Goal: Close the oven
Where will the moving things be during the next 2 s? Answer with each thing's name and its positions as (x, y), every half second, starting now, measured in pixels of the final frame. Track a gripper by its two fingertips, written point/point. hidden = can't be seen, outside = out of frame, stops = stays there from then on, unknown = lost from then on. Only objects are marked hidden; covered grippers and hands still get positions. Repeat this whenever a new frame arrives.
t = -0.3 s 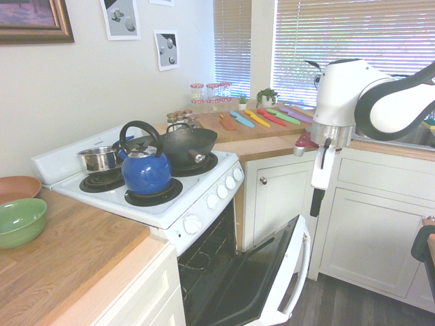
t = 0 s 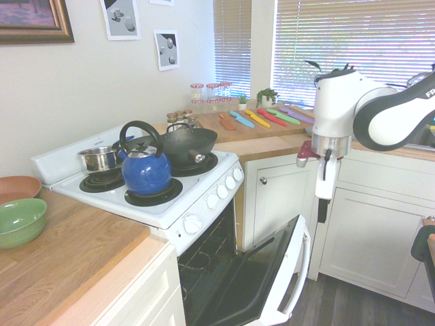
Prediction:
robot gripper: (322, 222)/(327, 203) (321, 258)/(326, 238) (310, 286)/(316, 267) (288, 301)/(297, 281) (277, 306)/(288, 285)

